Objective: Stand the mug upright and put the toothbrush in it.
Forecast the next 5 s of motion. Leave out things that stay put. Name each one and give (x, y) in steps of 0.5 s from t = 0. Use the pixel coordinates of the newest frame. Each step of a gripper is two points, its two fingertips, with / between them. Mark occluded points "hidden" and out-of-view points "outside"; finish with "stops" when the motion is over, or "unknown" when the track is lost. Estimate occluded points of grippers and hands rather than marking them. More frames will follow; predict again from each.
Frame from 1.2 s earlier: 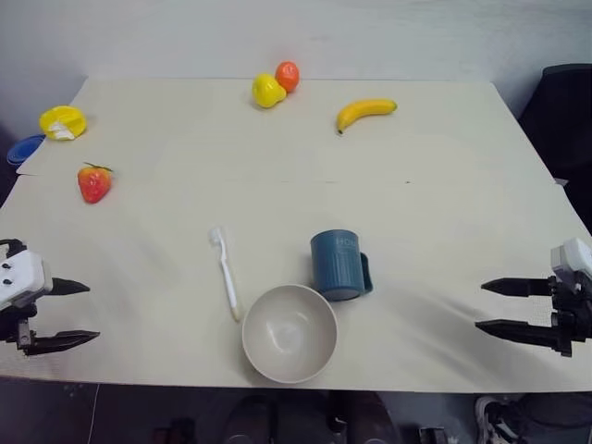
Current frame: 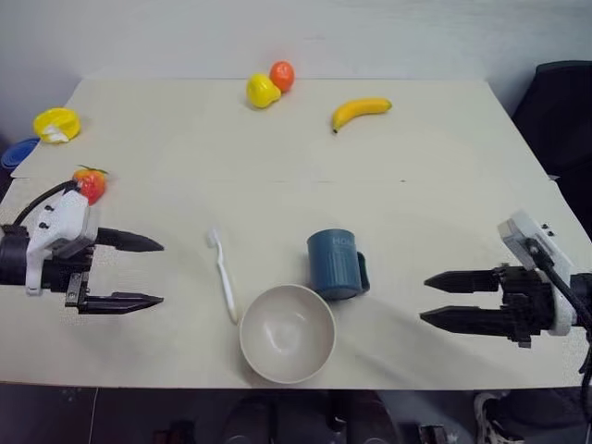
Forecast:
beige bowl: (288, 334) (284, 333) (306, 318) (369, 282) (437, 255) (462, 264) (486, 271) (481, 270) (475, 266) (468, 262) (463, 259)
blue mug: (337, 265) (332, 264) (332, 264) (338, 265) (341, 265) (338, 264) (339, 263) (323, 263) (318, 266) (299, 255) (260, 231)
white toothbrush: (224, 276) (220, 276) (219, 276) (224, 276) (226, 275) (224, 275) (224, 274) (222, 273) (218, 274) (213, 276) (207, 277)
left gripper: (165, 249)/(164, 300) (197, 267)/(179, 328) (216, 270)/(194, 332) (232, 257)/(211, 317) (252, 242)/(233, 300) (264, 232)/(248, 290) (273, 224)/(259, 281) (270, 223)/(258, 281) (265, 220)/(257, 277) (243, 212)/(244, 267) (201, 207)/(219, 254)
right gripper: (424, 283)/(419, 315) (343, 313)/(346, 328) (320, 307)/(327, 312) (378, 264)/(385, 269) (446, 241)/(453, 246) (425, 225)/(437, 228) (382, 236)/(413, 225) (352, 259)/(365, 255) (337, 258)/(337, 253) (315, 233)/(313, 226) (285, 207)/(293, 197)

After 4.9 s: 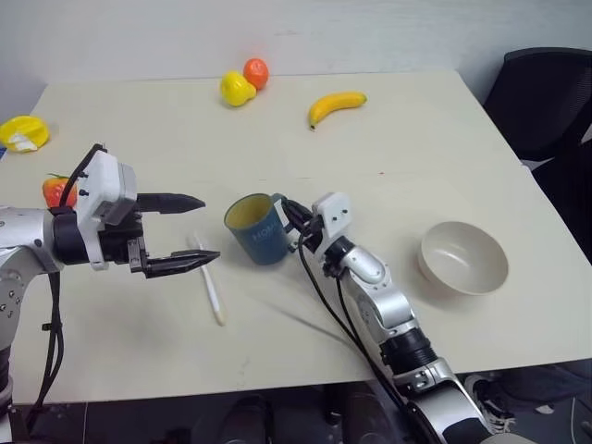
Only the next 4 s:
beige bowl: (463, 259) (463, 259) (475, 267) (482, 274) stops
blue mug: (258, 228) (268, 241) (280, 241) (288, 241) stops
white toothbrush: (207, 277) (207, 277) (219, 275) (227, 272) (227, 242) (238, 124) (267, 153) (262, 172) (259, 195)
left gripper: (205, 204)/(221, 253) (185, 216)/(211, 254) (203, 244)/(216, 262) (234, 253)/(231, 258) (228, 223)/(226, 230) (231, 110)/(230, 117) (267, 142)/(265, 148) (263, 162)/(262, 168) (260, 187)/(259, 191)
right gripper: (280, 205)/(282, 199) (304, 214)/(334, 191) (333, 232)/(355, 193) (342, 246)/(357, 193) (349, 250)/(368, 199) (369, 229)/(397, 191) (373, 227)/(403, 191) (372, 230)/(402, 194) (370, 233)/(398, 195)

